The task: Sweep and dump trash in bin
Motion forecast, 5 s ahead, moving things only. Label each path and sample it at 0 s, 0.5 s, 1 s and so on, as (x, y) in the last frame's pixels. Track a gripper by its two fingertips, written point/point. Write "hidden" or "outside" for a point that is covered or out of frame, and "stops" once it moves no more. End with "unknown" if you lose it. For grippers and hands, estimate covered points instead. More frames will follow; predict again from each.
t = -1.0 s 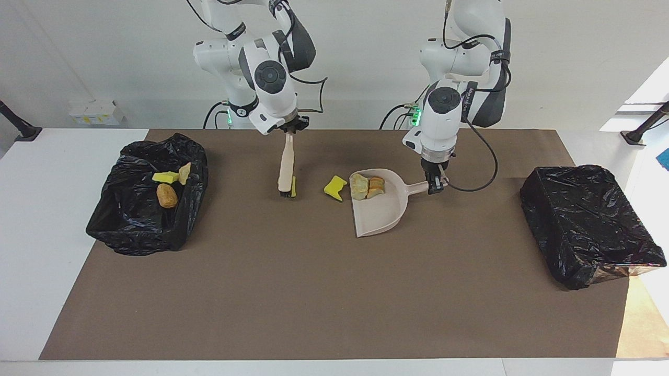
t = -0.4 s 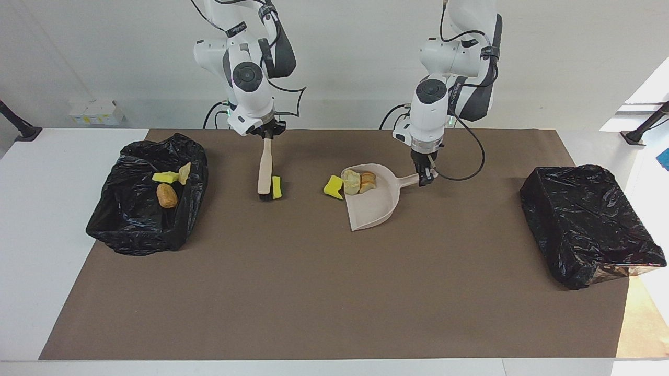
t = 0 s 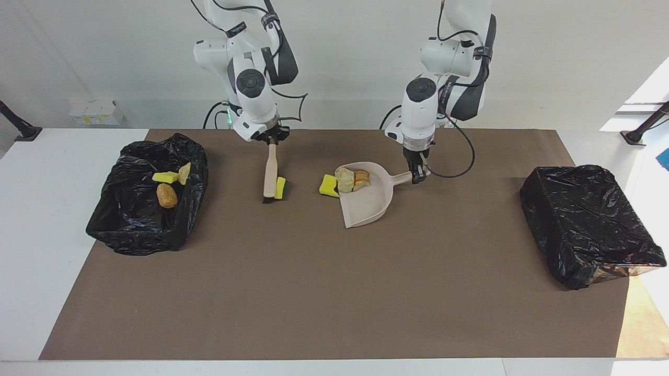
beige hand brush: (271, 171) (313, 172) (337, 165) (346, 161) (336, 154) (334, 154) (336, 154) (349, 148) (359, 148) stops
beige dustpan: (368, 193) (366, 192) (366, 192) (369, 204) (381, 207) (387, 209) (428, 203) (468, 202) (537, 194) (601, 192) (629, 198)
yellow sponge piece: (279, 188) (323, 186) (352, 179) (365, 183) (356, 190) (364, 191) (404, 183) (446, 181) (516, 175) (580, 175) (590, 186)
yellow and green sponge piece: (329, 186) (335, 183) (363, 186) (377, 198) (382, 206) (387, 209) (428, 205) (470, 204) (539, 195) (603, 192) (603, 204)
pale bread piece: (345, 180) (346, 179) (369, 203) (379, 214) (392, 220) (398, 222) (440, 221) (483, 222) (553, 212) (620, 208) (619, 223)
golden-brown bread piece: (360, 180) (359, 179) (373, 196) (381, 208) (385, 201) (390, 201) (430, 195) (469, 194) (537, 186) (601, 183) (614, 193)
robot's left gripper: (411, 176)/(413, 183) (409, 176)/(412, 183) (408, 178)/(411, 185) (413, 188)/(417, 195) (426, 193)/(429, 201) (435, 195)/(439, 203) (477, 189)/(482, 198) (547, 189)/(553, 198) (611, 179)/(618, 188) (663, 168)/outside outside
robot's right gripper: (271, 144)/(278, 144) (313, 145)/(320, 144) (335, 139)/(341, 138) (337, 135)/(344, 134) (323, 127)/(330, 126) (322, 128)/(329, 126) (323, 127)/(331, 126) (350, 120)/(357, 120) (356, 125)/(363, 125) stops

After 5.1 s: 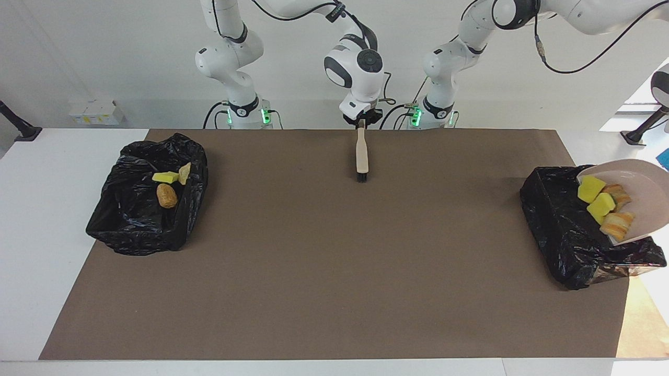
beige dustpan: (633, 200) (643, 188) (642, 168) (616, 178) (572, 195) (494, 236) (433, 265) (375, 258) stops
yellow sponge piece: (591, 188) (574, 190) (572, 187) (572, 187) hidden (572, 187) stops
yellow and green sponge piece: (601, 207) (574, 222) stops
pale bread piece: (617, 226) (583, 238) stops
golden-brown bread piece: (616, 195) (585, 210) (586, 216) (586, 216) hidden (586, 216) stops
robot's left gripper: outside outside outside (663, 121)/outside (572, 147)/(585, 152) (491, 179)/(503, 181) (412, 215)/(423, 215) (363, 208)/(376, 209) (391, 216)/(421, 214) (460, 203)/(493, 202) (502, 159)/(537, 159)
robot's right gripper: (357, 128)/(365, 128) (349, 128)/(370, 129) (309, 120)/(338, 123) (251, 125)/(283, 126) (229, 131)/(265, 133) (219, 127)/(256, 129) (204, 126)/(240, 128) (200, 126)/(237, 127) (198, 126)/(235, 127) (188, 127)/(225, 127) (188, 127)/(225, 127)

